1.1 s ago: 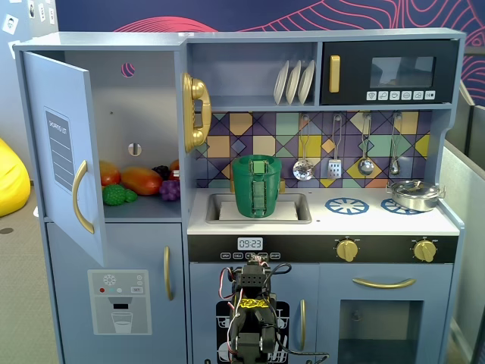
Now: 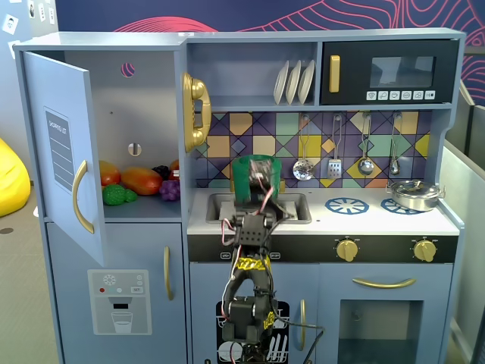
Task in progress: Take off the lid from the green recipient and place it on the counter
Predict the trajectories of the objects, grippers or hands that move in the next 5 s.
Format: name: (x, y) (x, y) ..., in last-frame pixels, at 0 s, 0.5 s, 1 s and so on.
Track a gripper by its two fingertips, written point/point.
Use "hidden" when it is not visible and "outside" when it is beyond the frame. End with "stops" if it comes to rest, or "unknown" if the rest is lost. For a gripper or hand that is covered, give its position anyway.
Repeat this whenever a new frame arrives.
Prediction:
green plastic lid: (257, 165) (257, 165) (257, 165) (257, 165) (257, 163) (301, 154) (337, 180) (342, 210) (341, 214) stops
black robot gripper: (251, 197)/(269, 199) (246, 175)/(274, 176) (249, 165)/(271, 166) (250, 163)/(266, 164) (251, 163)/(265, 163) (289, 157)/(304, 159) (321, 182)/(335, 185) (326, 210)/(341, 213) (302, 211)/(321, 216) (261, 234)/(278, 237) (252, 271)/(262, 272)

